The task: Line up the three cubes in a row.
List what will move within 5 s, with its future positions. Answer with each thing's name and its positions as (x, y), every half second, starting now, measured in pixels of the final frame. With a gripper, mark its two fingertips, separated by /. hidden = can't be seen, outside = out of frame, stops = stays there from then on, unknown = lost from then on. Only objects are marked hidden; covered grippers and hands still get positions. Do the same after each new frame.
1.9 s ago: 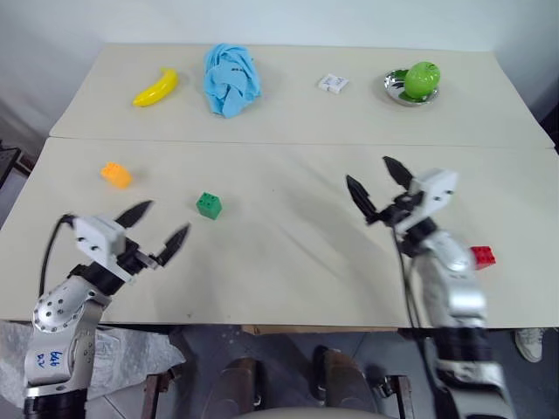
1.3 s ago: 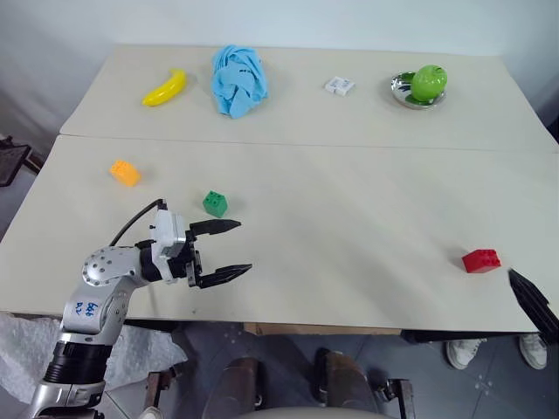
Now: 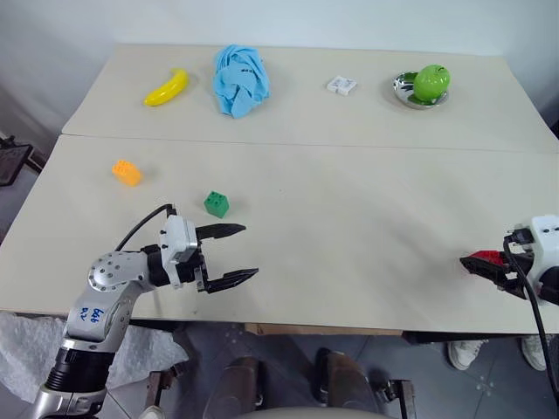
red cube: (485, 262) (431, 245) (375, 227) (346, 218) (351, 218) (353, 220) (355, 219) (358, 220) stops
green cube: (217, 204) (210, 206) (202, 208) (203, 207) (209, 205) (211, 205) (213, 204) (216, 203) (216, 202) (259, 198) (287, 205)
orange cube: (127, 173) (118, 176) (108, 179) (108, 179) (116, 176) (120, 175) (122, 173) (127, 171) stops
left gripper: (246, 228)/(259, 270) (233, 230)/(249, 269) (218, 235)/(238, 271) (198, 234)/(222, 265) (109, 253)/(147, 263) (133, 216)/(170, 226) (165, 202)/(199, 212) (186, 202)/(217, 214) (203, 197)/(224, 205) (254, 190)/(265, 206) (284, 196)/(291, 216)
right gripper: (459, 259)/(480, 252) (413, 245)/(426, 234) (357, 237)/(359, 216) (336, 210)/(333, 173) (381, 227)/(398, 194) (381, 246)/(396, 207) (368, 259)/(377, 214) (361, 264)/(369, 216) (356, 264)/(364, 217) (379, 262)/(391, 217) (390, 261)/(404, 218)

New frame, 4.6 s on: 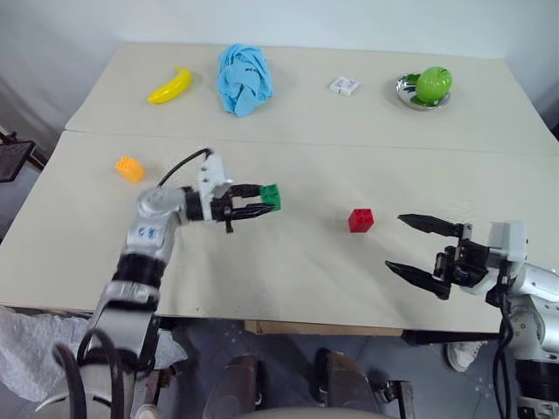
green cube: (270, 197) (291, 207) (312, 217) (302, 218) (305, 218) (305, 218) (302, 218) (303, 218) (306, 218) stops
orange cube: (129, 169) (129, 169) (128, 168) (116, 174) (120, 172) (120, 172) (115, 174) (148, 174) (215, 193) (263, 218) (273, 217)
left gripper: (266, 189)/(275, 207) (288, 198)/(295, 218) (310, 208)/(314, 229) (265, 189)/(269, 223) (103, 230)/(142, 239) (88, 213)/(126, 217) (102, 171)/(136, 174) (136, 170)/(162, 177) (208, 185)/(219, 199) (260, 208)/(264, 227) (271, 207)/(274, 226)
right gripper: (385, 261)/(397, 216) (392, 261)/(406, 219) (398, 262)/(414, 221) (376, 257)/(386, 213) (339, 247)/(348, 199) (334, 243)/(344, 196) (331, 243)/(342, 196) (337, 247)/(349, 200) (358, 261)/(367, 213) (375, 278)/(381, 229) (373, 285)/(380, 236)

